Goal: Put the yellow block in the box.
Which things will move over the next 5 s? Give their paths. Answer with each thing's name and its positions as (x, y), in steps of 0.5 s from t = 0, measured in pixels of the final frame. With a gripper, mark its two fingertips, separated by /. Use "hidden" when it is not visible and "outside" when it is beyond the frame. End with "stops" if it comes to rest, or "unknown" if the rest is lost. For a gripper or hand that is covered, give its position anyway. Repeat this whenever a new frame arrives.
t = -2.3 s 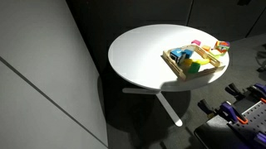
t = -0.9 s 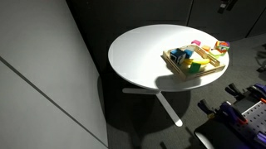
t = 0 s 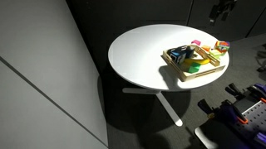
robot gripper: (212, 24)/(224, 21) (216, 28)/(228, 25) (218, 31)/(231, 28) (219, 32)/(232, 29) (218, 35)/(232, 32) (218, 40)/(231, 37) (215, 45)/(228, 42) (214, 48)/(227, 46) (213, 49)/(226, 47) (212, 50)/(225, 49) (211, 51)/(224, 50)

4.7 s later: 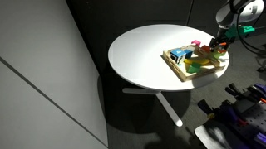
yellow block: (215, 54) (215, 54) (215, 54) (215, 54) (216, 54) (217, 52) (217, 50) (215, 48) (210, 56) (211, 63) (211, 64)
robot gripper: (212, 51)/(224, 50) (211, 52)/(223, 50) (209, 52)/(222, 50) (211, 53)/(222, 52) (212, 54)/(223, 54) (213, 52)/(223, 51) (215, 50)/(222, 48) (215, 49)/(221, 46) (209, 50)/(218, 47) (213, 49)/(224, 46) (220, 45)/(232, 41)

